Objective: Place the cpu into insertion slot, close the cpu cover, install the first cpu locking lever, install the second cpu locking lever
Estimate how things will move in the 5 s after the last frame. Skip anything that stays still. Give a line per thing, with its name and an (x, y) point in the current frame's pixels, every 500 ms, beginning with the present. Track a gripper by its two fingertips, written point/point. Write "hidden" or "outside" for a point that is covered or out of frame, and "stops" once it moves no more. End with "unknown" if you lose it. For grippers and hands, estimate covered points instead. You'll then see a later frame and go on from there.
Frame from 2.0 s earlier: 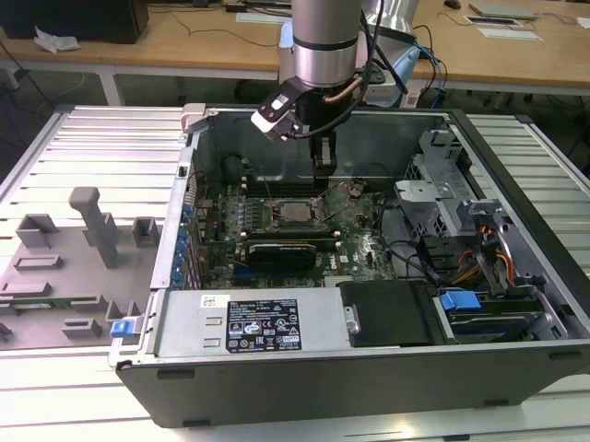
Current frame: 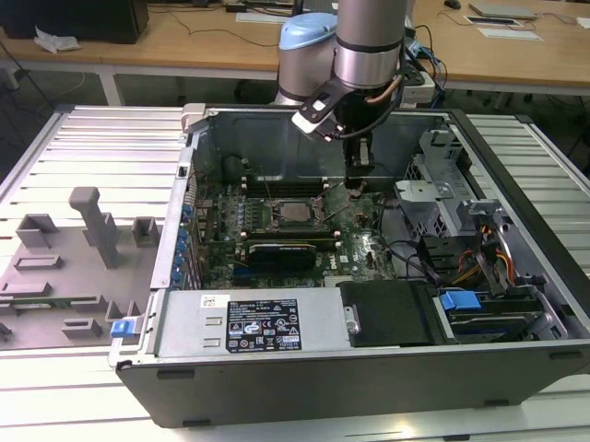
metal cpu cover: (331, 202) (331, 202) (331, 202) (331, 202) (329, 201) (326, 201) (324, 200) (321, 200) (315, 199) (301, 208) (296, 212)
cpu locking lever: (336, 214) (336, 214) (336, 214) (336, 214) (333, 212) (330, 211) (328, 209) (325, 208) (320, 207) (317, 208) (314, 208)
gripper: (351, 187)/(351, 187) (358, 187)/(358, 187) (359, 191)/(359, 191) (359, 195)/(359, 194) (358, 195)/(358, 195) (348, 195)/(348, 195) (345, 195)/(345, 195) (335, 195)/(335, 195) (328, 195)/(328, 195) (321, 195)/(321, 195) (317, 195)/(317, 195)

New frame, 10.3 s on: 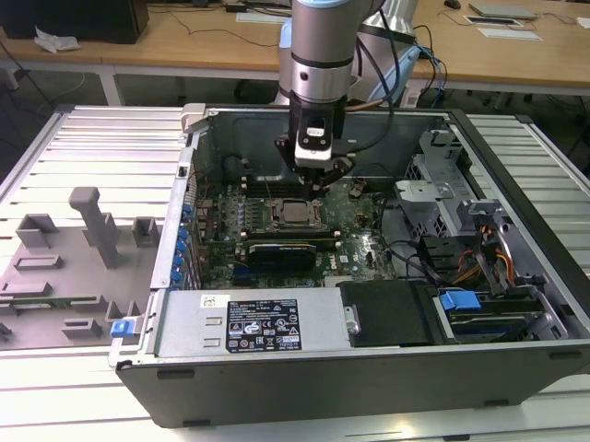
gripper: (311, 199)/(310, 199) (311, 199)/(311, 199) (311, 199)/(311, 199) (312, 199)/(311, 198) (312, 198)/(312, 198) (313, 198)/(312, 198) (313, 198)/(313, 198) (313, 199)/(313, 199) (311, 202)/(310, 202) (306, 205)/(305, 205) (300, 207)/(300, 207)

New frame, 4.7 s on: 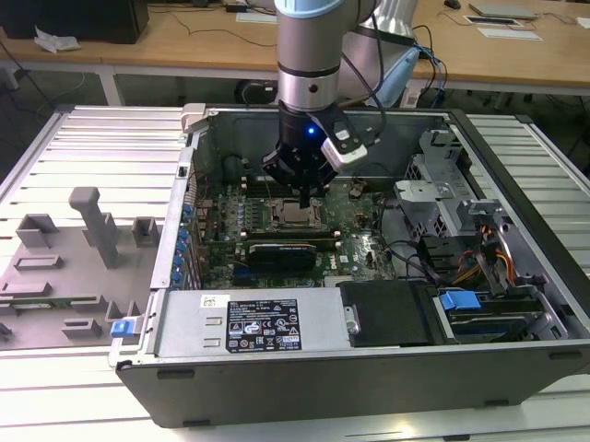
cpu locking lever: (308, 211) (303, 214) (299, 217) stops
gripper: (304, 205)/(303, 205) (297, 208)/(297, 208) (289, 210)/(289, 210) (284, 213)/(284, 213) (282, 216)/(281, 216) (281, 217)/(281, 217) (282, 214)/(281, 214) (287, 211)/(287, 211) (298, 211)/(297, 211) (298, 206)/(298, 206) (299, 198)/(299, 198)

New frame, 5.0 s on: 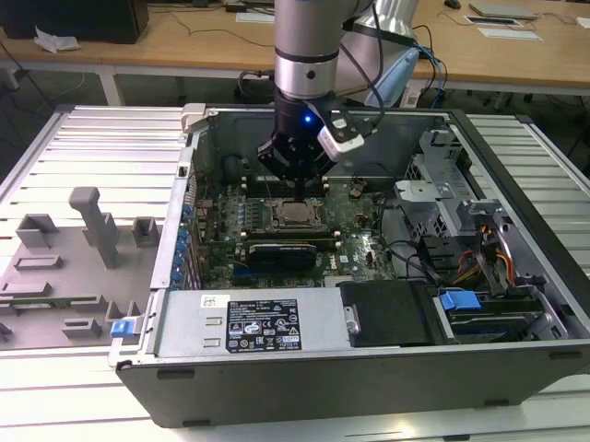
gripper: (299, 198)/(299, 198) (299, 198)/(299, 198) (299, 197)/(299, 197) (299, 197)/(299, 197) (296, 197)/(295, 197) (285, 197)/(285, 197) (272, 197)/(272, 197) (269, 197)/(268, 197) (269, 190)/(269, 190) (266, 186)/(266, 186) (259, 185)/(258, 185)

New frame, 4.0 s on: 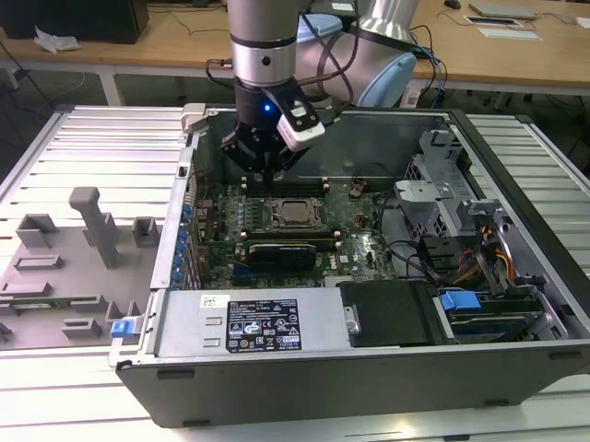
cpu locking lever: (266, 185) (266, 185) (266, 185) (266, 185) (266, 185) (268, 185) (271, 185) (273, 185) (277, 186) (283, 189) (289, 192)
gripper: (269, 190)/(269, 190) (266, 186)/(266, 186) (259, 185)/(258, 185) (255, 180)/(254, 180) (253, 172)/(253, 172) (253, 170)/(253, 170) (254, 173)/(253, 173) (263, 175)/(262, 175) (278, 176)/(277, 176) (293, 176)/(292, 176) (296, 178)/(296, 178)

